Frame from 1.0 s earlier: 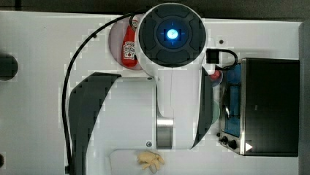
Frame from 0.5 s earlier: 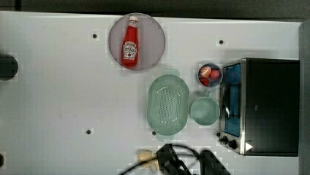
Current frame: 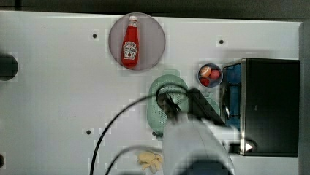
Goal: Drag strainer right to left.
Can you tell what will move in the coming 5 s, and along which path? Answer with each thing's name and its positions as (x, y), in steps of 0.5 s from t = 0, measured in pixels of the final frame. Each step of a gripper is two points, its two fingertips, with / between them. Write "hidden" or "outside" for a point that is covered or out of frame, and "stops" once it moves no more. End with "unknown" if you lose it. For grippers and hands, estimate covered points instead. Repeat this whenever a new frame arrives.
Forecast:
green oval strainer: (168, 105) (168, 105) (168, 105) (166, 104) (156, 104) (140, 107) (123, 109) (110, 105) (99, 103) (83, 100) (68, 103)
gripper: (187, 127)/(168, 101) (168, 119)/(160, 98) (161, 113)/(158, 93) (155, 111)/(151, 92) (151, 110)/(149, 91) (129, 115)/(128, 95) (108, 117)/(107, 98) (94, 112)/(94, 92) (85, 109)/(87, 89) (70, 106)/(72, 87) (56, 115)/(57, 96)

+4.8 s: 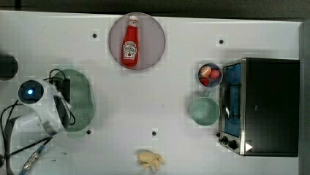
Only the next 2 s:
green oval strainer: (73, 101) (62, 105) stops
gripper: (59, 109)/(60, 90) (48, 115)/(48, 95) (59, 114)/(56, 94) (90, 94)/(80, 71) (194, 81)/(178, 51)

